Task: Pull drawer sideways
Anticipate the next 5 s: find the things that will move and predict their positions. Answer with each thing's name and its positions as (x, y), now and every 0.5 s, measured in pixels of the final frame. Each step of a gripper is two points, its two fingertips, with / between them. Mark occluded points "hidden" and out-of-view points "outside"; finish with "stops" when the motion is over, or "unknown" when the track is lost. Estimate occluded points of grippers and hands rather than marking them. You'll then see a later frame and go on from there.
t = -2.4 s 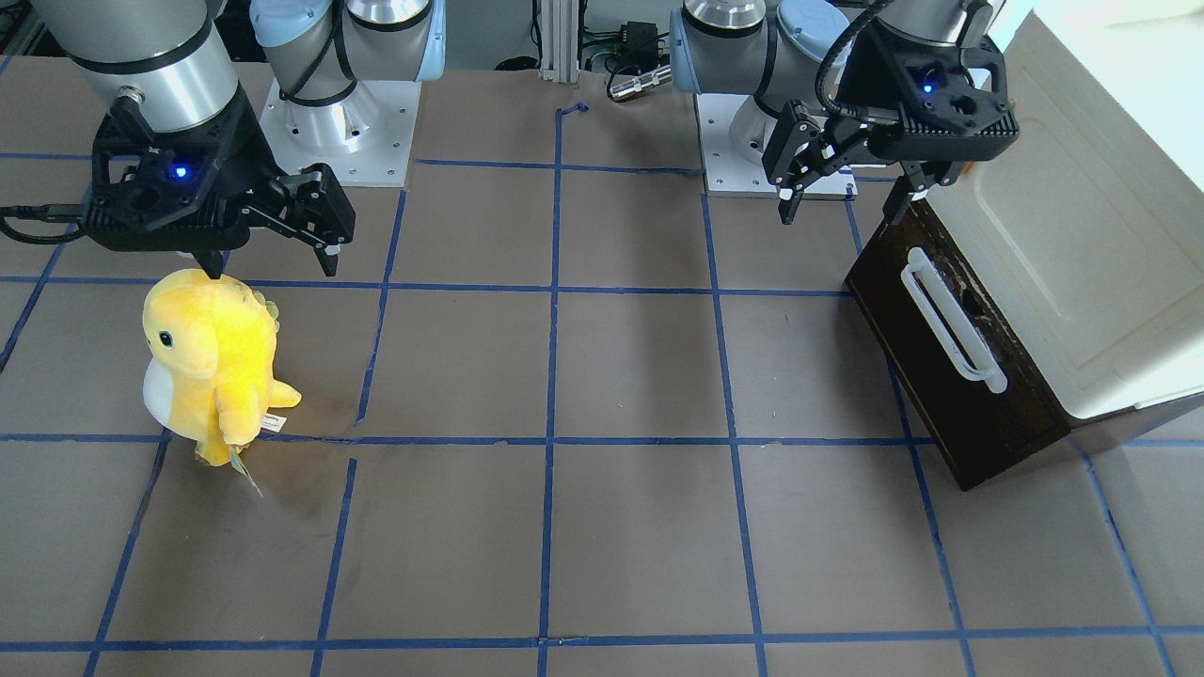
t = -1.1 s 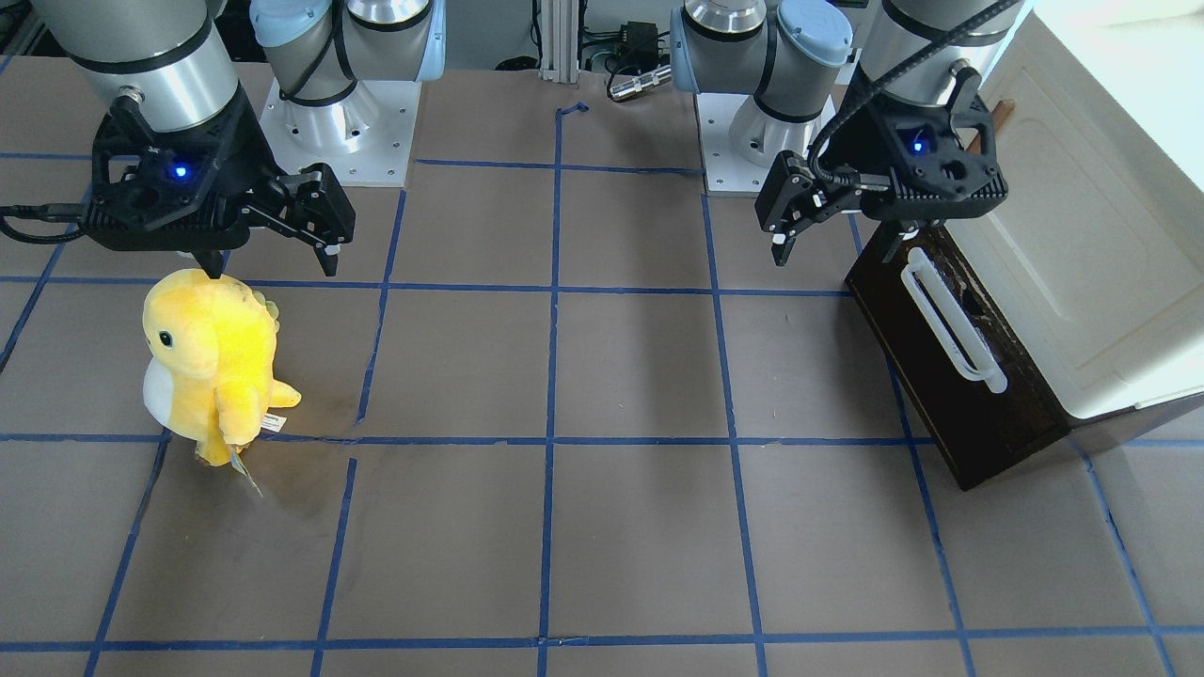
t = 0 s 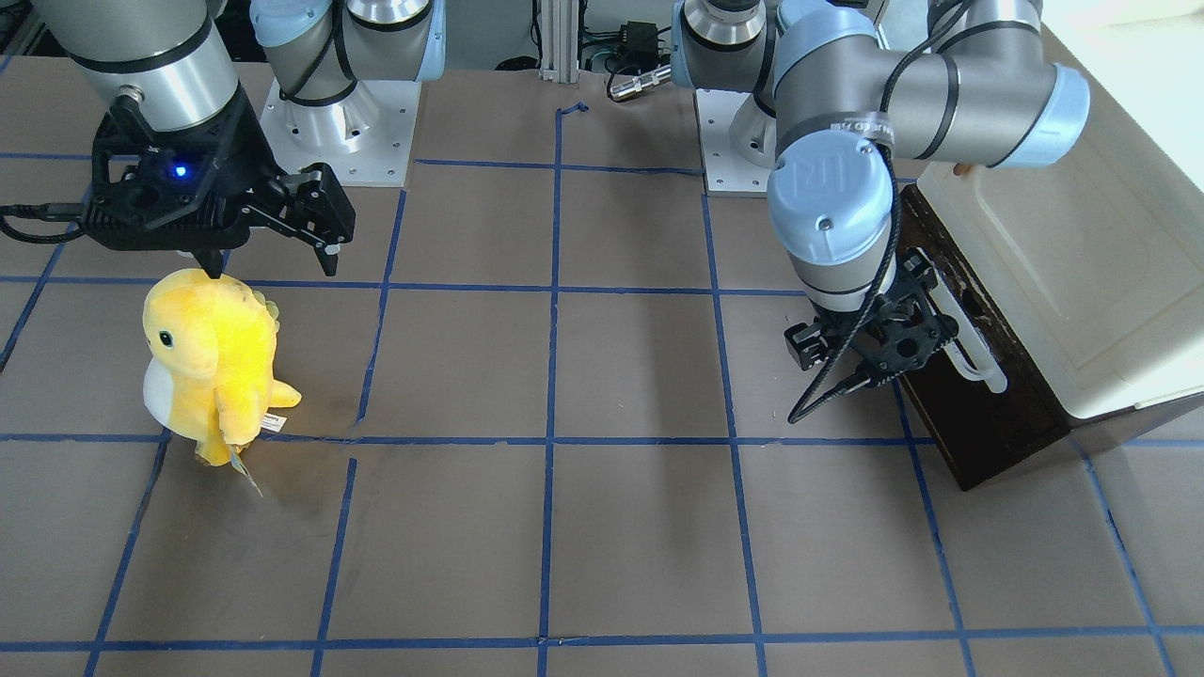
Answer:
robot's left gripper: (907, 302)/(839, 347) (888, 300)/(831, 348) (922, 284)/(867, 328) (951, 289)/(897, 325) (958, 307)/(906, 336) (973, 303)/(920, 331) (975, 302)/(924, 329) (975, 306)/(934, 327) (972, 309)/(941, 325) stops

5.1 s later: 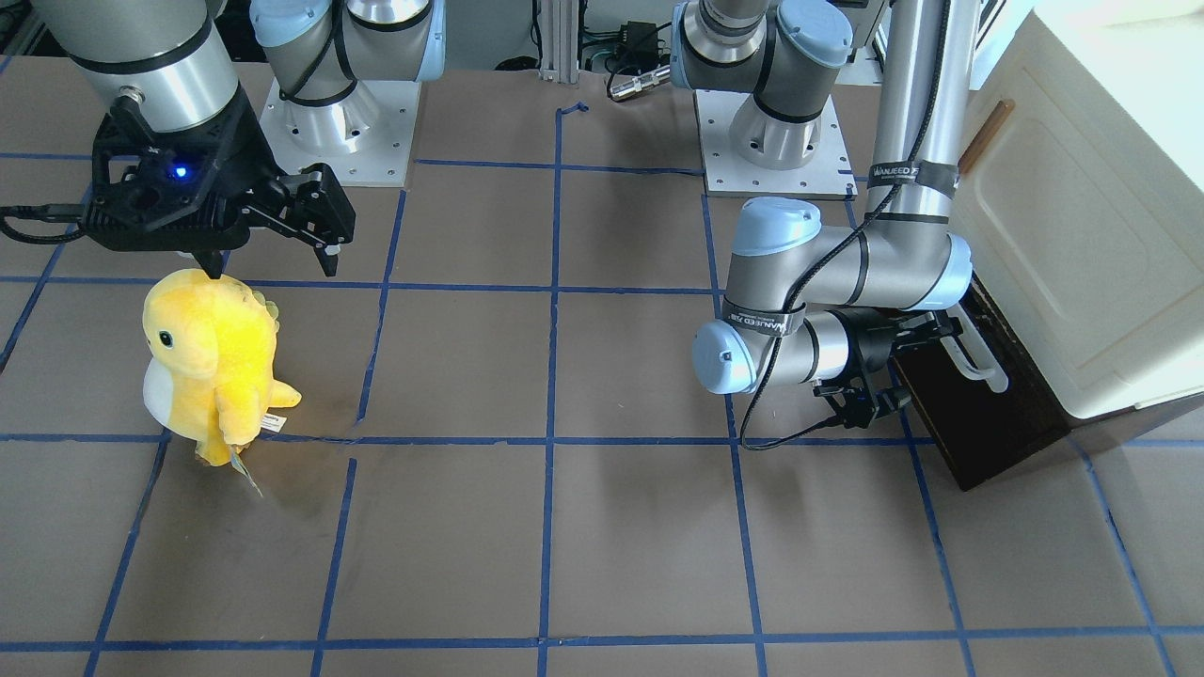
dark brown drawer with white handle: (1008, 333) (1008, 334) (1007, 334) (1005, 336) (1001, 337) (994, 339) (985, 340) (971, 342) (960, 344) (949, 346) (939, 348)
robot's left gripper: (966, 316)/(951, 323) (965, 317)/(953, 323) (963, 321)/(951, 327) (960, 325)/(948, 330) (951, 327)/(940, 333) (946, 330)/(934, 336) (932, 336)/(920, 342) (913, 342)/(901, 347) (897, 345)/(885, 351) (887, 349)/(874, 355) (875, 351)/(863, 357)

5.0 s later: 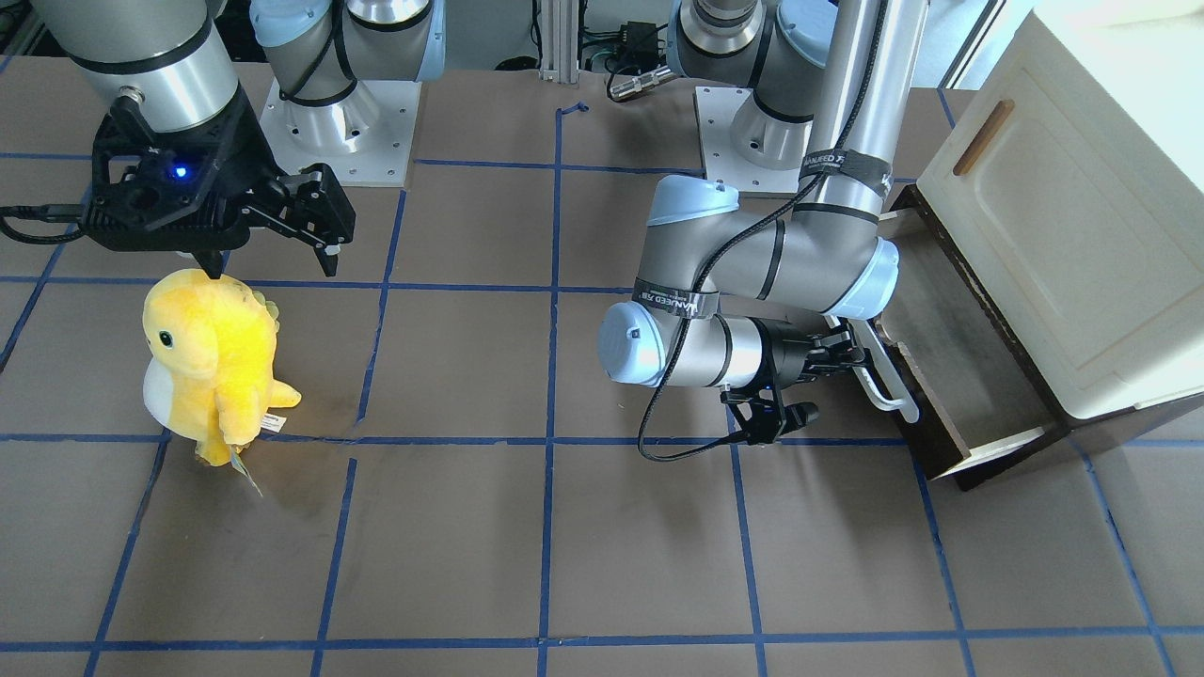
robot's left gripper: (876, 351)/(863, 357) (873, 352)/(858, 359) (881, 348)/(848, 363) (869, 349)/(813, 366) (846, 314)/(774, 319) (839, 254)/(760, 244) (880, 230)/(798, 220) (888, 250)/(803, 244) (886, 237)/(798, 234) (889, 213)/(794, 210) (889, 206)/(795, 204)

